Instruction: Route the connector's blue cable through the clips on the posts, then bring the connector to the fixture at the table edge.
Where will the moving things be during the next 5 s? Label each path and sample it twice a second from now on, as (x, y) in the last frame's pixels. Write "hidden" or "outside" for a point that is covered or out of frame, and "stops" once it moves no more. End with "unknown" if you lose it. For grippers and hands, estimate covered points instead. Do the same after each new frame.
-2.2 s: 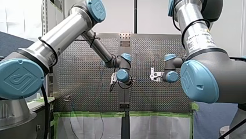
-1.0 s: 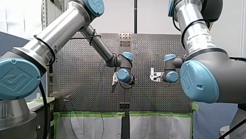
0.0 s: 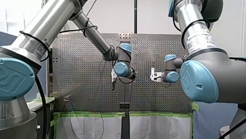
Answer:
blue cable: (102, 90) (102, 90) (102, 90) (102, 90) (102, 90) (102, 90) (102, 88) (103, 87) (103, 85) stops
small cable connector: (156, 79) (157, 79) (157, 79) (157, 79) (157, 79) (158, 75) (160, 65) (162, 55) (169, 54) (175, 55) (177, 57)
robot's left gripper: (133, 75) (130, 69) (126, 65) (122, 63) (118, 66) (112, 71) (107, 77) stops
robot's right gripper: (158, 77) (159, 77) (159, 78) (158, 78) (158, 78) (159, 75) (161, 65) (168, 53) (179, 46) (182, 54) (181, 56)

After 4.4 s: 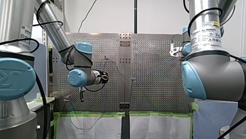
small cable connector: (175, 54) (177, 57) (179, 59) stops
robot's right gripper: (182, 53) (181, 55) (183, 58) (182, 57) (183, 59) (184, 58) (183, 59) (183, 59) stops

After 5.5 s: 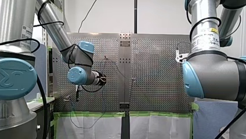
robot's left gripper: (105, 80) (104, 80) (104, 80) (104, 80) (104, 80) (104, 80) (104, 80) (104, 80) (103, 80) (101, 76) (100, 77)
robot's right gripper: (182, 58) (182, 58) (183, 58) (186, 58) (190, 59) (194, 61) (195, 60) (188, 61) (180, 62) (174, 67) (167, 67)

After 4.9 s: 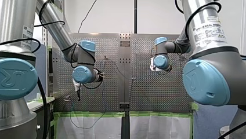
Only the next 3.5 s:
robot's right gripper: (169, 67) (164, 71) (153, 75) (143, 76) (138, 76) stops

